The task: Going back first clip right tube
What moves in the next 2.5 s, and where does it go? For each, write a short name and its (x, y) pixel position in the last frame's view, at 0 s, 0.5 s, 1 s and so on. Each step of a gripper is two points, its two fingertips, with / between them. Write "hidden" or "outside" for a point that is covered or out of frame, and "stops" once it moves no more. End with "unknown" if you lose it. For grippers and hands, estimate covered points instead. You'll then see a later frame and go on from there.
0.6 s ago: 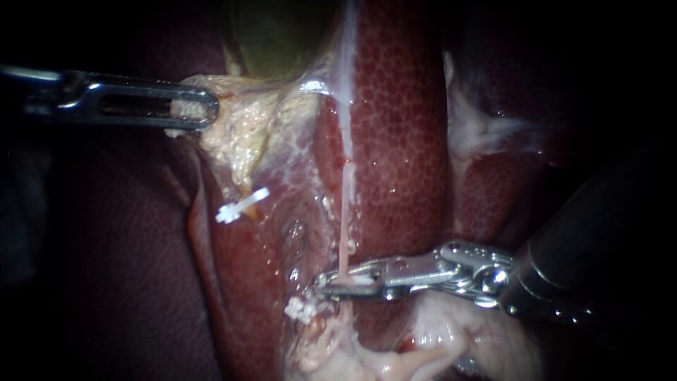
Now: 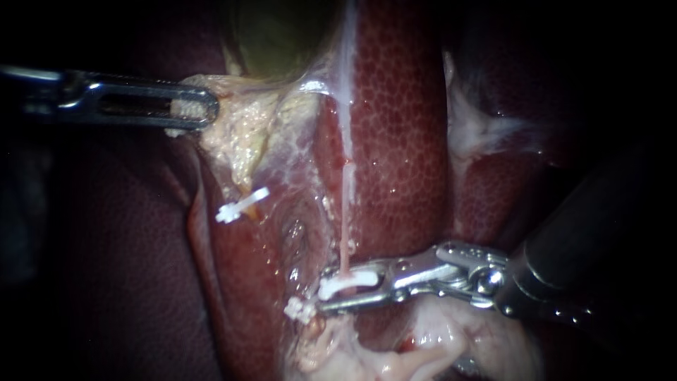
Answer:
gallbladder with pale duct stump: (264, 80) (264, 80) (264, 80) (267, 81) (282, 84) (288, 84)
white surgical clip: (242, 205) (242, 205) (242, 205) (244, 206) (291, 221) (308, 218)
left gripper: (219, 105)/(216, 114) (219, 105)/(216, 114) (219, 105)/(216, 114) (223, 106)/(220, 115) (262, 133)/(259, 143) (287, 145)/(283, 155)
right gripper: (324, 275)/(317, 307) (357, 251)/(345, 302) (381, 210)/(383, 270) (400, 184)/(404, 250) stops

